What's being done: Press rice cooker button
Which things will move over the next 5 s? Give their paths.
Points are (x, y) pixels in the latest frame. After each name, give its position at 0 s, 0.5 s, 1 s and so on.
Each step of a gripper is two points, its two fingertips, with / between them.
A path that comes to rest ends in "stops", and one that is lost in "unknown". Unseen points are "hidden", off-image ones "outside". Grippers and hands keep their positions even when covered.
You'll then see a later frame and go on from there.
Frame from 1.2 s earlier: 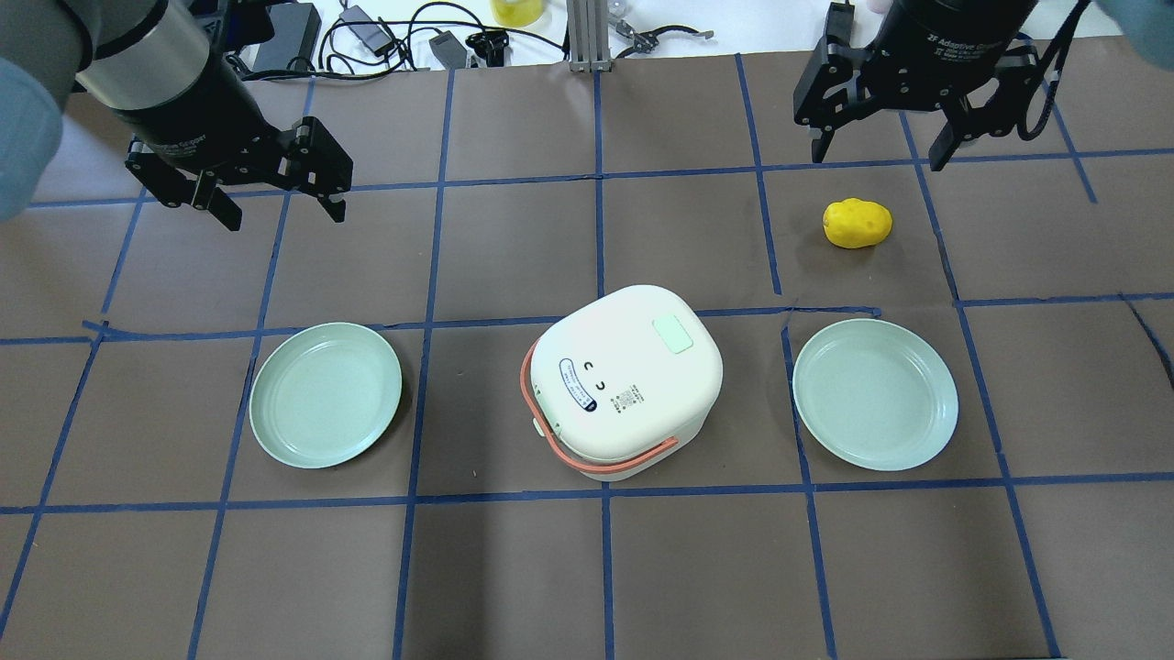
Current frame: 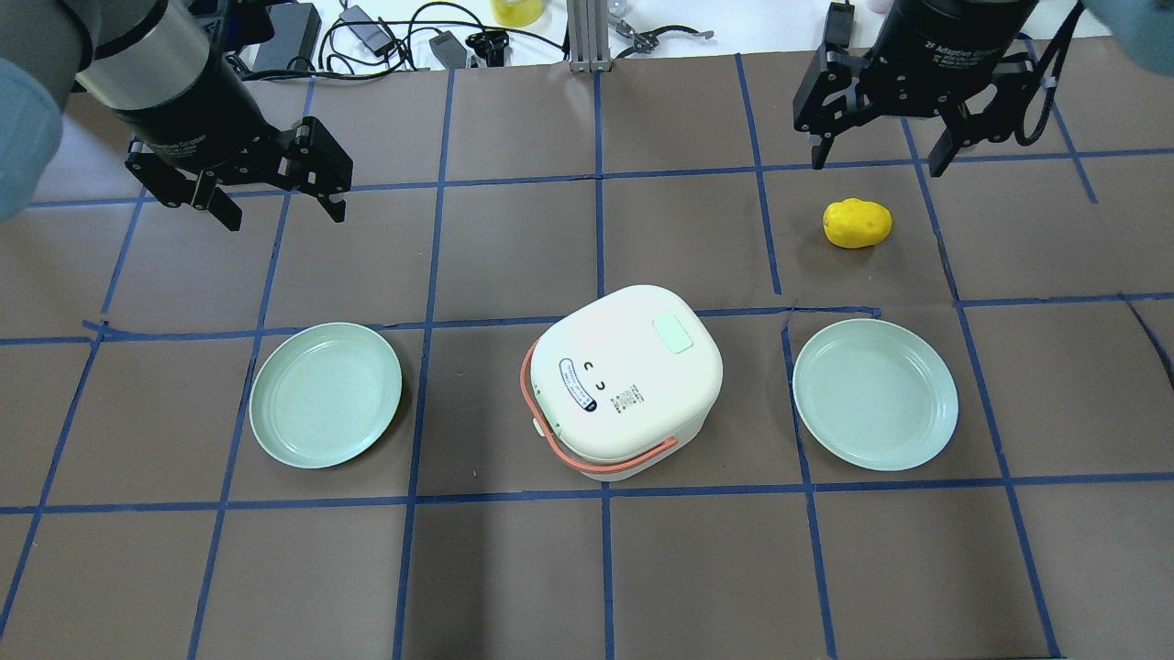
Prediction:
robot's right gripper: (821, 160)/(929, 167) (821, 163)/(929, 169) (822, 168)/(929, 174) (817, 167)/(919, 174) (794, 195)/(827, 198) (731, 255)/(731, 255) (688, 313)/(688, 313) (683, 333)/(683, 333) (679, 329)/(679, 329) (679, 338)/(679, 338) (672, 331)/(672, 331)

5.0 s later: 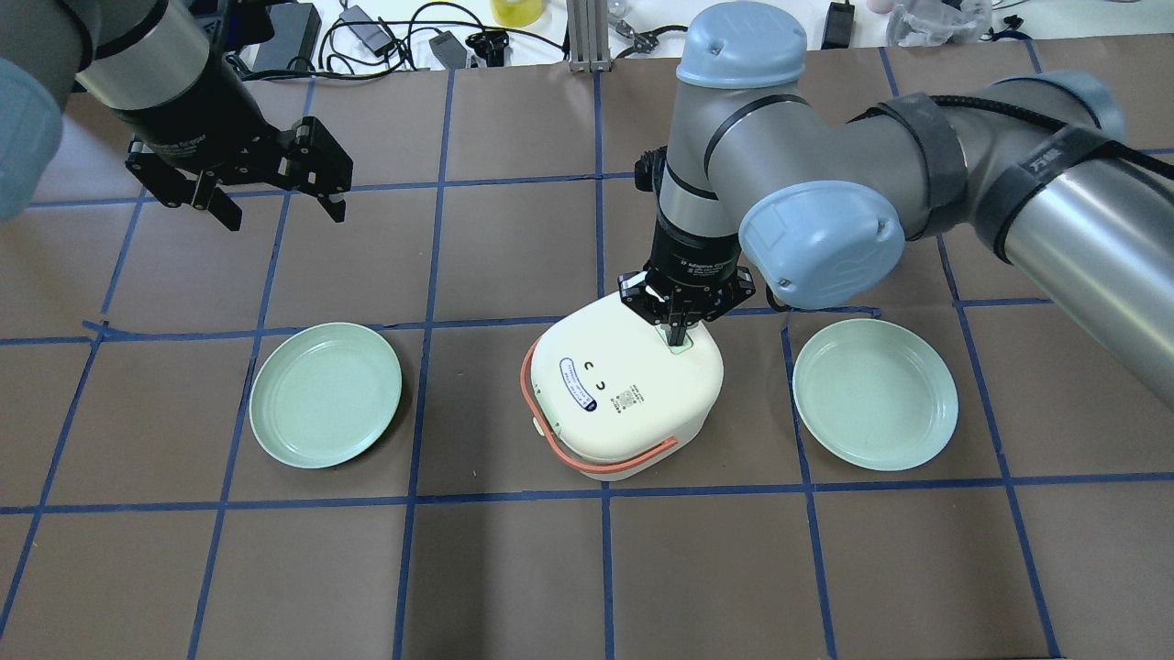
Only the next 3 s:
robot's right gripper: (673, 332)/(673, 332) (648, 260)/(672, 259) (662, 194)/(757, 191) (789, 144)/(888, 146) (863, 141)/(967, 145) (870, 149)/(977, 153) (871, 149)/(978, 154)

